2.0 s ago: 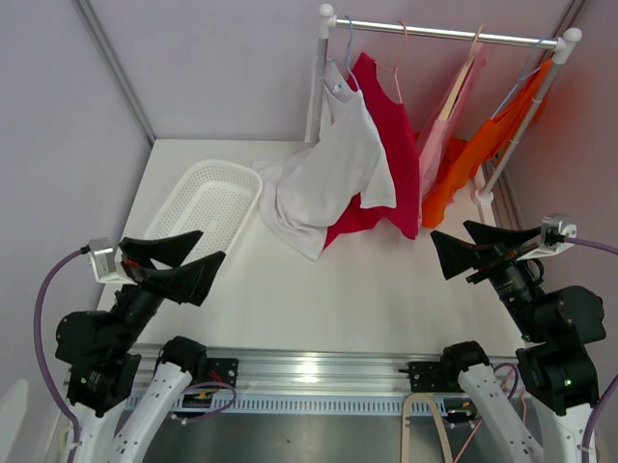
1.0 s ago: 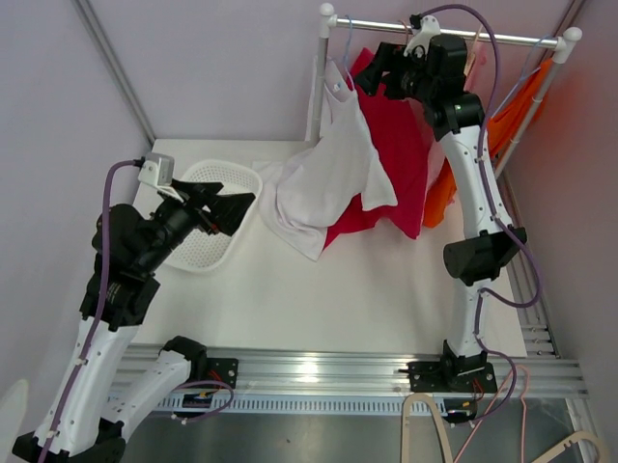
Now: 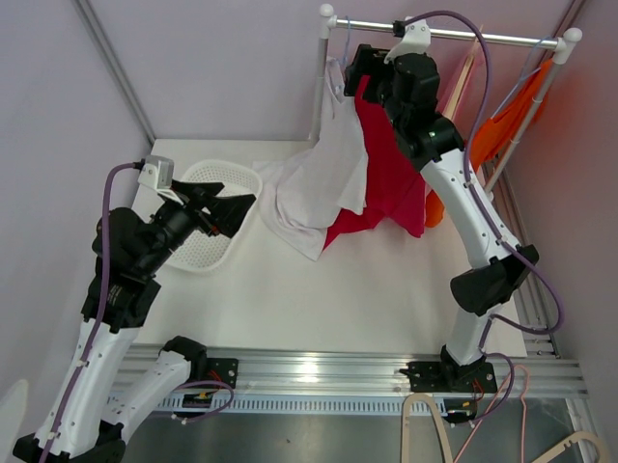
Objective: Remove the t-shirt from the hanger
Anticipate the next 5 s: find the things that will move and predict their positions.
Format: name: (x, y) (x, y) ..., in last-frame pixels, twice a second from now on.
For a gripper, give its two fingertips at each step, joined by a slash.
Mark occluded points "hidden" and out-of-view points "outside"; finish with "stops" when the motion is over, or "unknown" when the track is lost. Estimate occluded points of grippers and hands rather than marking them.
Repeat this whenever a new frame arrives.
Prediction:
white t-shirt: (315, 176) (336, 166) (335, 165) (333, 165) (334, 164) (334, 164) (339, 163) (316, 212) (308, 210) (312, 232) (315, 264)
red t-shirt: (365, 171) (361, 175) (361, 175) (361, 175) (361, 175) (361, 175) (361, 174) (359, 172) (359, 172) (358, 172) (353, 176)
blue wire hanger: (346, 87) (350, 85) (350, 85) (350, 85) (351, 81) (351, 81) (374, 84) (352, 185) (348, 205) (351, 209) (360, 212)
robot's left gripper: (225, 184)/(254, 194) (226, 184)/(255, 195) (226, 184)/(255, 195) (226, 185)/(256, 196) (228, 185)/(257, 195) (228, 184)/(257, 195) (230, 185)/(261, 197) (291, 245)/(312, 281) (315, 264)/(339, 296) (336, 300)/(336, 300) (324, 315)/(324, 315)
robot's right gripper: (348, 70)/(383, 73) (330, 78)/(355, 78) (332, 74)/(356, 73) (331, 62)/(352, 59) (349, 47)/(350, 47) (349, 46)/(349, 46) (383, 48)/(383, 48) (376, 146)/(376, 146) (369, 163)/(369, 163) (370, 158)/(370, 158) (371, 153)/(371, 153)

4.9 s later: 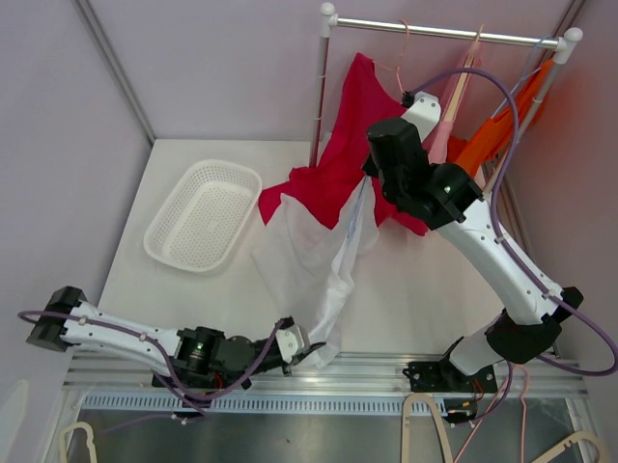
white t-shirt: (315, 264) (315, 260) (240, 138) (201, 134) (223, 191) (224, 207) (222, 218) stops
blue wire hanger: (359, 205) (363, 246) (374, 188) (365, 129) (363, 86) (356, 95) stops
pink wire hanger: (398, 92) (398, 92) (398, 92) (398, 92) (398, 92) (398, 92) (398, 92) (398, 92) (398, 92) (403, 86) (417, 78)
robot's left gripper: (326, 340)/(326, 340) (318, 230)/(318, 230) (214, 53)/(214, 53) (193, 36)/(193, 36) (197, 148)/(197, 148) (168, 181)/(180, 171) (138, 170)/(169, 150) (195, 163)/(230, 159) (208, 157)/(245, 158) (209, 155)/(247, 157) (250, 159)/(286, 175)
robot's right gripper: (377, 150)/(377, 150) (357, 193)/(357, 193) (387, 133)/(387, 133) (363, 78)/(363, 78) (360, 33)/(360, 33) (342, 49)/(356, 48) (388, 38)/(416, 40) (403, 52)/(427, 54) (394, 58)/(414, 59) (391, 69)/(391, 69) (403, 61)/(403, 61)

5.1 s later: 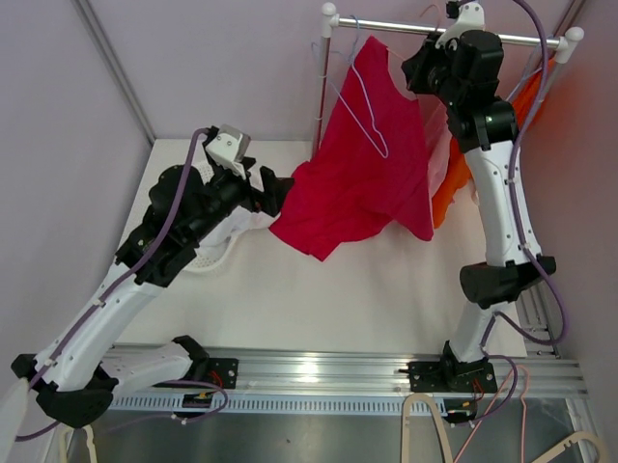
red t-shirt: (359, 168) (353, 241) (355, 249) (358, 271) (349, 288) (315, 250) (255, 193) (216, 173) (225, 214) (224, 218) (220, 219)
pink wire hanger: (419, 77) (409, 184) (413, 184) (412, 194) (413, 209) (413, 199) (394, 137) (377, 87) (371, 89) (368, 94) (369, 95)
robot's left gripper: (256, 160)/(293, 178) (338, 231)/(358, 269) (376, 272)/(387, 314) (407, 308)/(407, 308) (385, 350)/(385, 350) (319, 208)/(319, 208) (184, 67)/(184, 67) (181, 59)/(181, 59) (194, 200)/(194, 200) (171, 211)/(187, 187) (153, 181)/(176, 153)
robot's right gripper: (405, 65)/(405, 65) (407, 161)/(407, 161) (414, 164)/(414, 164) (412, 164)/(412, 164) (407, 174)/(407, 174) (423, 164)/(423, 164) (388, 90)/(388, 90) (383, 38)/(384, 38) (374, 51)/(375, 51) (369, 55)/(372, 56) (377, 53)/(402, 55)

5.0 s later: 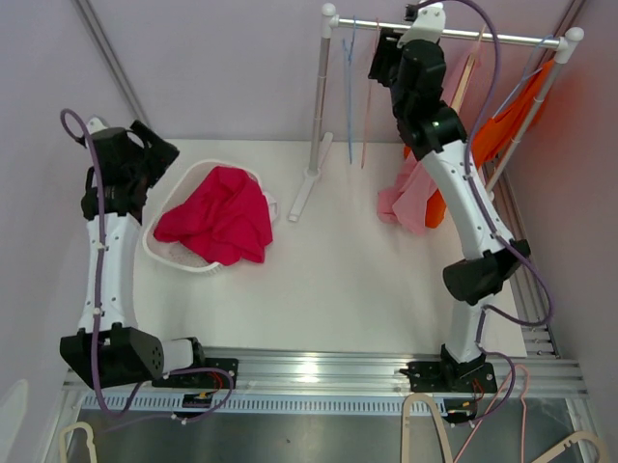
pink t-shirt: (430, 156) (430, 156) (430, 156) (431, 160) (428, 155) (428, 163) (421, 198) (416, 218) (406, 269) (376, 257) (297, 250)
wooden hanger: (460, 92) hidden (460, 92) (463, 92) (459, 78) (456, 104) (448, 147) (444, 170) (444, 196) (441, 219) (429, 165)
robot's left gripper: (150, 176)/(173, 148) (191, 189)/(221, 170) (269, 164)/(300, 174) (273, 162)/(305, 175) (277, 161)/(308, 177) (361, 198)/(381, 243) (415, 252)/(432, 294) (407, 272)/(407, 272) (400, 324)/(400, 324) (345, 249)/(345, 249) (247, 178)/(247, 178)
robot's right gripper: (380, 51)/(406, 55) (444, 68)/(471, 76) (456, 81)/(480, 90) (463, 85)/(470, 88) (456, 79)/(459, 80) (452, 104)/(455, 105) (438, 157)/(441, 159) (441, 158)/(444, 160) (437, 174)/(440, 175) (444, 201)/(448, 202) (422, 137)/(426, 138)

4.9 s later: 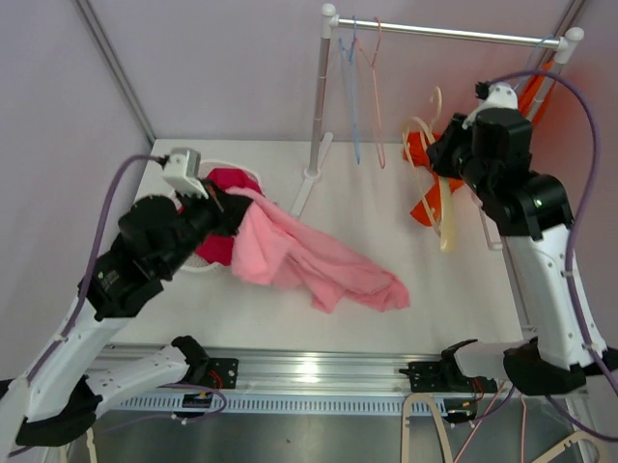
pink t-shirt: (309, 258) (217, 189) (200, 212) (203, 234) (200, 230) stops
orange t-shirt: (475, 149) (475, 149) (475, 149) (475, 149) (475, 149) (475, 149) (475, 149) (475, 149) (470, 154) (450, 163) (442, 176)
wooden hanger: (433, 174) (406, 109) (398, 89) (394, 87) (405, 92) (393, 93) (389, 93) (395, 93) (391, 93) (395, 93) (398, 93)
light blue wire hanger: (519, 89) (519, 89) (519, 89) (519, 89) (519, 89) hidden hidden hidden hidden (500, 83) hidden
robot's left gripper: (252, 197)/(252, 197) (183, 38)/(183, 38) (151, 78)/(151, 78) (193, 186)/(196, 183) (157, 176)/(183, 150) (182, 162)/(219, 147) (282, 158)/(318, 172) (287, 153)/(323, 168) (300, 157)/(336, 175) (335, 175)/(367, 200) (343, 175)/(374, 201)
robot's right gripper: (431, 149)/(434, 149) (405, 87)/(408, 87) (397, 63)/(401, 63) (390, 65)/(396, 66) (430, 70)/(457, 78) (507, 90)/(538, 105) (506, 100)/(533, 113) (501, 104)/(516, 112) (503, 97)/(503, 97) (494, 96)/(494, 96) (488, 99)/(488, 99)

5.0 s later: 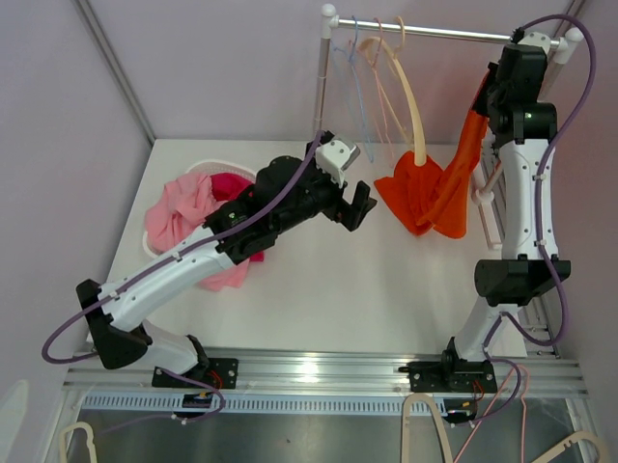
orange t-shirt: (442, 177) (446, 183) (446, 183) (446, 183) (445, 177) (443, 164) (418, 245) (421, 242) (419, 254) (410, 278) (408, 301)
light blue wire hanger: hidden hidden hidden hidden hidden (496, 96) (476, 185) (473, 188) (466, 193) (455, 207) (461, 210)
robot's left gripper: (344, 174)/(376, 201) (358, 179)/(388, 205) (362, 186)/(390, 212) (367, 186)/(394, 214) (371, 189)/(398, 216) (367, 196)/(393, 224) (393, 300)/(404, 341) (406, 278)/(424, 317) (429, 312)/(429, 312) (401, 344)/(401, 344) (409, 374)/(409, 374)
robot's right gripper: (489, 100)/(489, 100) (493, 106)/(498, 107) (498, 98)/(516, 104) (502, 76)/(520, 83) (500, 78)/(500, 78) (504, 77)/(504, 77) (486, 167)/(486, 167) (482, 167)/(482, 167) (476, 165)/(476, 165) (459, 184)/(460, 184) (470, 179)/(470, 179)

